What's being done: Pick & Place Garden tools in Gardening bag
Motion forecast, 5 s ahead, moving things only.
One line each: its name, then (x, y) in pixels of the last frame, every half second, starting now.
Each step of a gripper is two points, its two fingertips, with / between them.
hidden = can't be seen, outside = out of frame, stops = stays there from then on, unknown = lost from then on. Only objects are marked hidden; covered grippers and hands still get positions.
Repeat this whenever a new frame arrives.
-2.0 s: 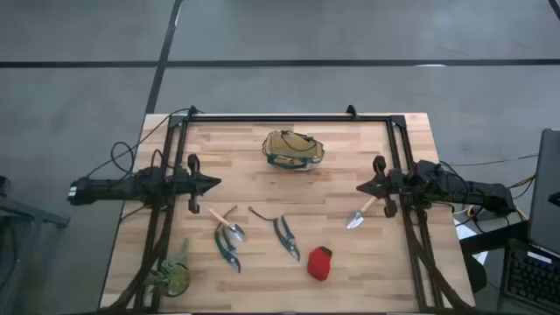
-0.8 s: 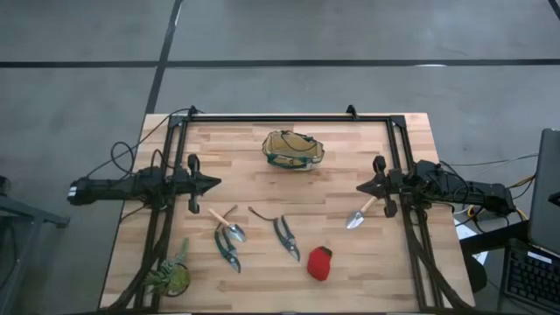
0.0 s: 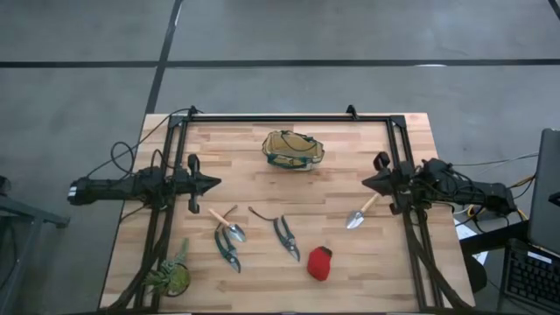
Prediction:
tan and green gardening bag: (293, 151) (293, 151) (293, 151) (293, 151) (293, 150) (293, 149) (294, 148) (296, 141) (297, 132) (301, 128) (306, 125)
robot's right gripper: (362, 183)/(362, 183) (345, 182)/(345, 180) (321, 165)/(321, 161) (311, 152)/(310, 148) (310, 151)/(308, 146) (310, 145)/(310, 145) (306, 141)/(306, 141) (309, 128)/(309, 127) (315, 120)/(315, 120) (320, 115)/(321, 114) (323, 119)/(327, 114)

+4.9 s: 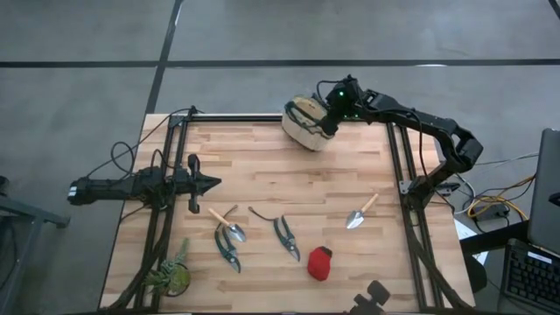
tan and green gardening bag: (309, 123) (297, 130) (299, 129) (299, 129) (298, 133) (288, 155) (285, 167) (283, 170) stops
robot's right gripper: (327, 114)/(330, 111) (325, 117)/(332, 109) (313, 145)/(314, 133) (311, 147)/(312, 137) (307, 151)/(307, 151) (295, 174)/(295, 174) (293, 185)/(293, 185) (293, 189)/(292, 183) (294, 189)/(291, 176) (304, 201)/(300, 187) (326, 223)/(321, 211)

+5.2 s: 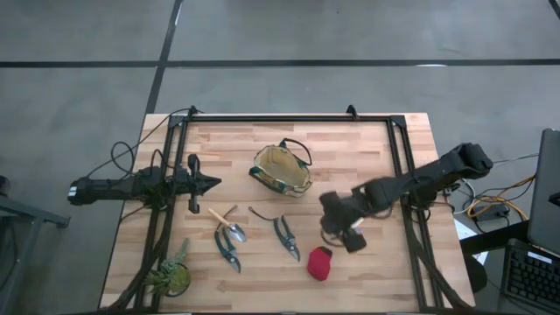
rolled red gloves: (319, 263) (319, 263) (319, 263) (309, 234) (292, 175) (283, 156) (280, 165) (280, 177) stops
robot's right gripper: (331, 239)/(325, 226) (326, 265)/(319, 253) (322, 265)/(318, 257) (311, 242)/(311, 242) (301, 162)/(301, 162) (287, 153)/(287, 153) (285, 161)/(287, 156) (295, 195)/(295, 180) (329, 215)/(329, 201) (335, 218)/(336, 206) (313, 230)/(314, 217)

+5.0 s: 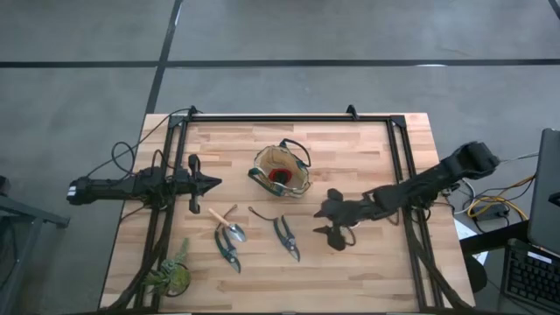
green pruning shears: (286, 238) (286, 238) (288, 237) (291, 236) (293, 235) (294, 234) (294, 234) (294, 234) (294, 235) (294, 231) (294, 223)
robot's right gripper: (313, 230)/(314, 217) (288, 227)/(291, 215) (283, 226)/(286, 215) (286, 224)/(287, 220) (286, 224)/(286, 224) (293, 236)/(293, 234) (288, 242)/(288, 234) (288, 236)/(288, 229) (292, 239)/(291, 234) (294, 242)/(294, 240) (292, 231)/(292, 229)

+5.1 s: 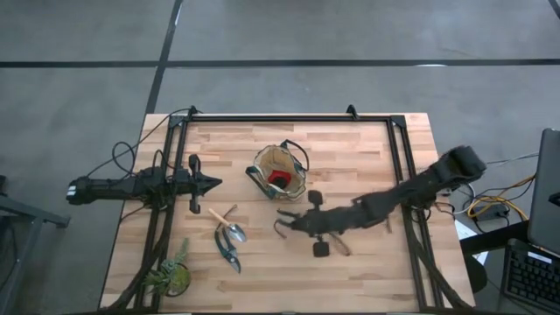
green pruning shears: (294, 221) (295, 197) (291, 182) (293, 179) (294, 177) (295, 174) (297, 173) (299, 171) (306, 167) (311, 164) (311, 164)
robot's right gripper: (292, 228)/(292, 225) (298, 198)/(298, 195) (289, 186)/(290, 184) (290, 181)/(291, 179) (289, 184)/(290, 181) (290, 177)/(291, 175) (292, 178)/(294, 174) (293, 177)/(297, 169) (301, 171)/(304, 166) (310, 165)/(313, 160) (297, 189)/(298, 183)

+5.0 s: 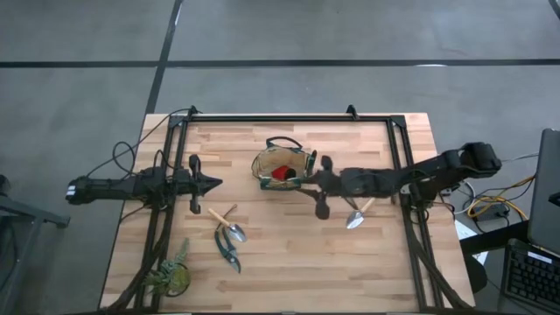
robot's right gripper: (297, 189)/(298, 183) (280, 187)/(280, 182) (273, 182)/(273, 176) (274, 181)/(274, 174) (277, 184)/(277, 179) (283, 189)/(283, 185) (293, 212)/(291, 207) (308, 217)/(307, 216) (319, 231)/(319, 229) (320, 232)/(320, 230) (324, 238)/(324, 237)

